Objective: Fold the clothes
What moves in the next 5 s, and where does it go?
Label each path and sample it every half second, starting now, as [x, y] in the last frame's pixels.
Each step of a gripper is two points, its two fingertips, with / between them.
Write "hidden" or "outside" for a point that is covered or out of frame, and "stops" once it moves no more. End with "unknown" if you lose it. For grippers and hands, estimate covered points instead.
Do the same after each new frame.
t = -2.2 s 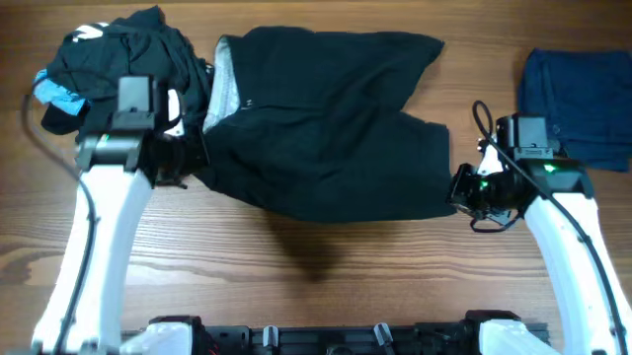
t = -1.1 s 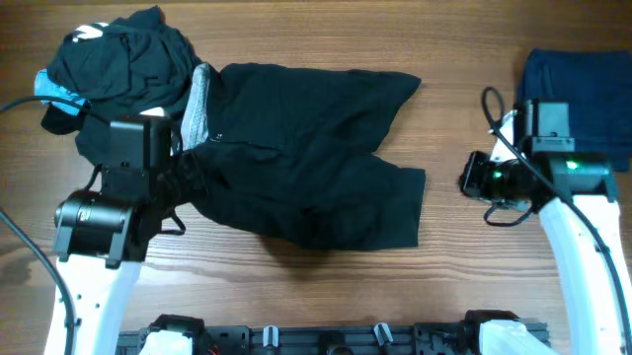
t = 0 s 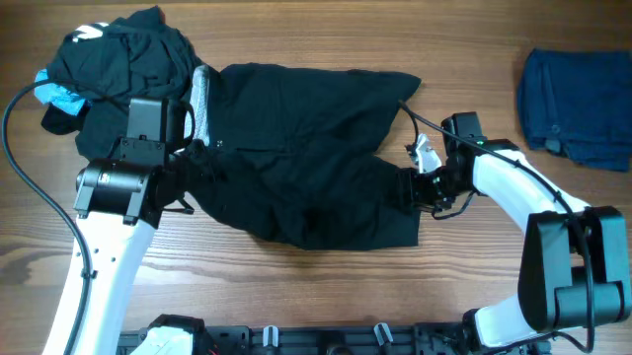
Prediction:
black shorts: [301, 158] [300, 158] [294, 171] [293, 179] [293, 179] [297, 174] [302, 166] [311, 147] [321, 133] stops
robot's left gripper: [191, 163]/[191, 163] [189, 169]/[189, 169] [174, 197]/[174, 197] [187, 184]/[187, 184] [187, 179]/[187, 179] [187, 179]/[187, 179] [186, 199]/[186, 199] [184, 138]/[184, 138] [186, 64]/[186, 64] [180, 77]/[206, 63] [221, 129]/[231, 127]
robot's right gripper: [386, 201]/[402, 204] [435, 194]/[436, 194] [435, 196]/[457, 204] [396, 212]/[414, 217] [375, 228]/[391, 232] [375, 224]/[376, 225] [435, 212]/[435, 212] [444, 150]/[444, 150] [450, 93]/[451, 93] [422, 85]/[458, 95] [426, 129]/[468, 144]

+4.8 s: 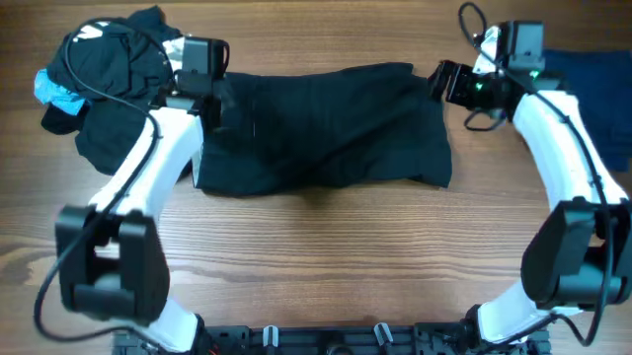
robot's left gripper: [186, 98]/[217, 88] [239, 145]/[240, 145] [243, 158]/[243, 158] [242, 160]/[242, 160] [219, 152]/[219, 152] [206, 141]/[206, 141] [199, 137]/[205, 129] [198, 135]/[208, 128] [193, 144]/[203, 139] [201, 143]/[209, 139] [216, 135]/[216, 135]
robot's right gripper: [430, 88]/[471, 101] [423, 158]/[456, 170] [453, 163]/[453, 163] [462, 146]/[486, 159] [437, 129]/[467, 138] [395, 135]/[428, 135] stops

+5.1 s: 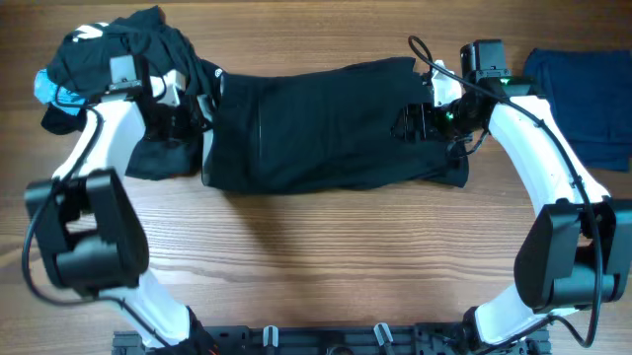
black shorts: [332, 128] [330, 129] [330, 129] [330, 129] [330, 129] [330, 129] [329, 128] [335, 127] [364, 127] [364, 129] [360, 132]
robot's left gripper: [213, 127]/[213, 127] [205, 125]/[210, 122] [196, 144]/[204, 141] [189, 136]/[200, 131] [196, 133]/[207, 128] [208, 131]/[208, 131] [202, 109]/[202, 109] [219, 103]/[219, 103] [344, 85]/[344, 85] [341, 100]/[341, 100] [304, 102]/[304, 102]
robot's right gripper: [394, 132]/[431, 132] [394, 135]/[431, 135] [394, 137]/[432, 137] [394, 136]/[432, 137] [394, 136]/[432, 137] [394, 137]/[432, 137] [413, 127]/[414, 127] [411, 145]/[411, 145] [411, 145]/[411, 145] [396, 131]/[398, 131] [346, 120]/[362, 122]

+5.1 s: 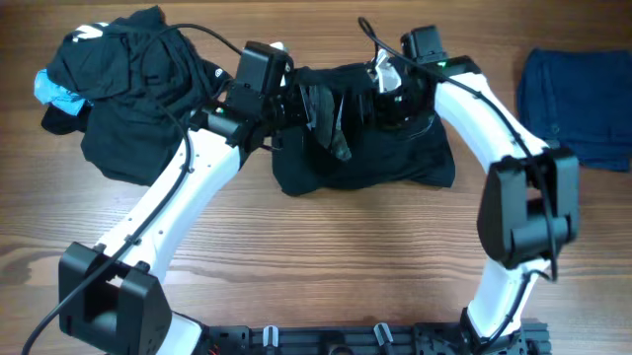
black shorts: [359, 132] [359, 133] [358, 133] [358, 133] [358, 134] [358, 135] [358, 135] [357, 135] [360, 129] [392, 125] [421, 127]
robot's left gripper: [301, 101]/[301, 101] [292, 103]/[292, 103] [286, 105]/[286, 105] [270, 108]/[286, 105] [290, 108]/[302, 106] [290, 108]/[299, 107] [290, 107]/[297, 106] [290, 105]/[298, 103] [242, 110]/[263, 104] [239, 118]/[260, 111] [233, 118]/[252, 111]
robot's right gripper: [344, 122]/[360, 125] [332, 129]/[348, 133] [326, 135]/[326, 135] [322, 129]/[323, 129] [314, 134]/[325, 133] [309, 140]/[325, 135] [298, 147]/[314, 139] [307, 141]/[307, 141] [330, 119]/[330, 119] [387, 100]/[387, 100] [421, 107]/[421, 107]

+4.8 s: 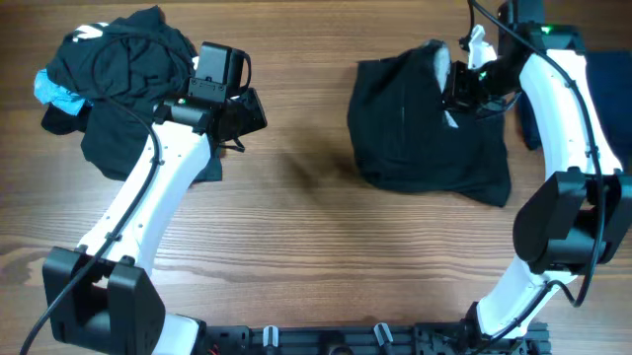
black shorts: [429, 126] [407, 128] [331, 138] [348, 141] [365, 144] [365, 144] [365, 144] [366, 146] [366, 147] [346, 145] [339, 138]
robot's left gripper: [237, 118]/[257, 112] [191, 115]/[207, 106] [157, 118]/[171, 108] [158, 120]/[172, 110] [159, 123]/[174, 113] [244, 94]/[245, 94] [341, 77]/[342, 77] [342, 103]/[342, 103] [327, 109]/[328, 109] [324, 113]/[324, 113] [315, 112]/[315, 112]
robot's right gripper: [438, 105]/[439, 105] [344, 106]/[345, 106] [265, 98]/[266, 98] [386, 90]/[386, 90] [406, 156]/[438, 172] [426, 91]/[426, 91] [407, 102]/[407, 102] [418, 118]/[418, 118] [436, 126]/[466, 152] [390, 145]/[415, 163] [371, 156]/[372, 157]

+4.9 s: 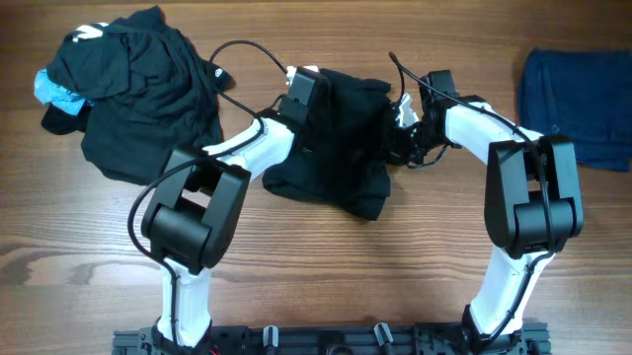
black shorts: [334, 143] [359, 120] [414, 100] [443, 73] [479, 59] [545, 99] [595, 128] [588, 103] [586, 81] [582, 100] [579, 119]
robot's left gripper: [319, 112]/[319, 112] [214, 86]/[219, 84] [209, 100]/[211, 99] [210, 103]/[211, 102] [210, 104]/[211, 103] [210, 105]/[212, 104] [210, 109]/[212, 108] stops
robot's right gripper: [371, 157]/[371, 157] [402, 118]/[402, 119] [433, 85]/[434, 85] [449, 85]/[450, 85] outside outside outside outside outside [617, 109]/[619, 114] outside

